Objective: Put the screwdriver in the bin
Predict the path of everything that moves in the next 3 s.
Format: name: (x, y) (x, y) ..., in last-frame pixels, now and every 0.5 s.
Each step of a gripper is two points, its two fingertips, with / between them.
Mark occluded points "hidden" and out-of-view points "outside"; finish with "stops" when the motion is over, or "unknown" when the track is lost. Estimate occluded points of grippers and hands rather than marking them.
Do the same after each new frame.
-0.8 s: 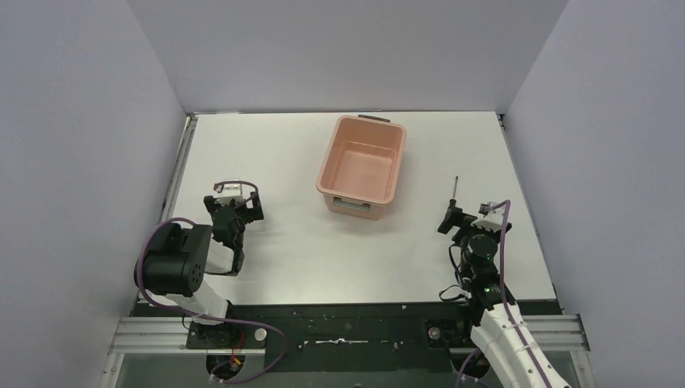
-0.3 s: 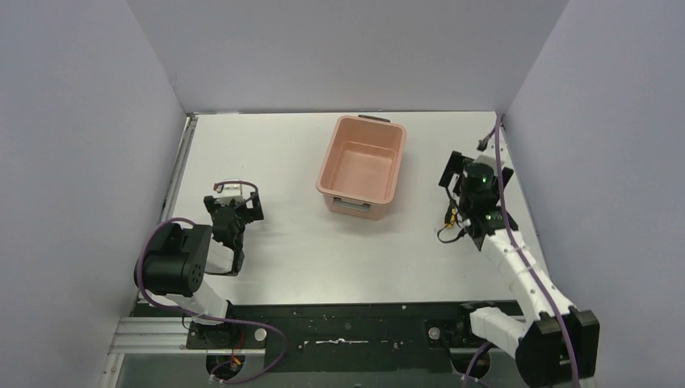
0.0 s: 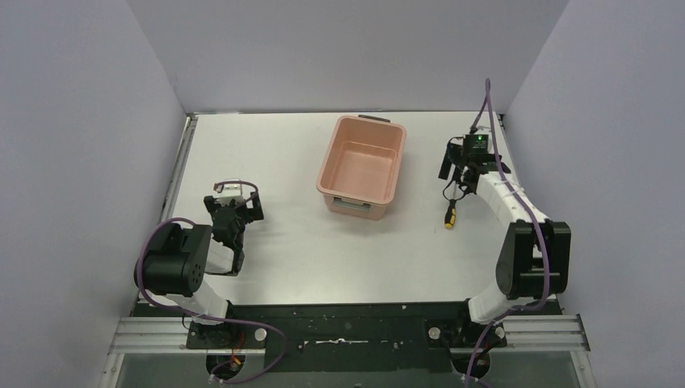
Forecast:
screwdriver with black and yellow handle: (453, 204) (456, 179) (465, 140) (377, 138) (360, 172) (360, 177) (360, 178)
right gripper: (442, 178)/(506, 171) (449, 170)/(477, 169) (460, 141)/(469, 143) (373, 142)/(382, 143) (356, 173)/(366, 172) (353, 168)/(385, 167) (365, 149)/(419, 150)

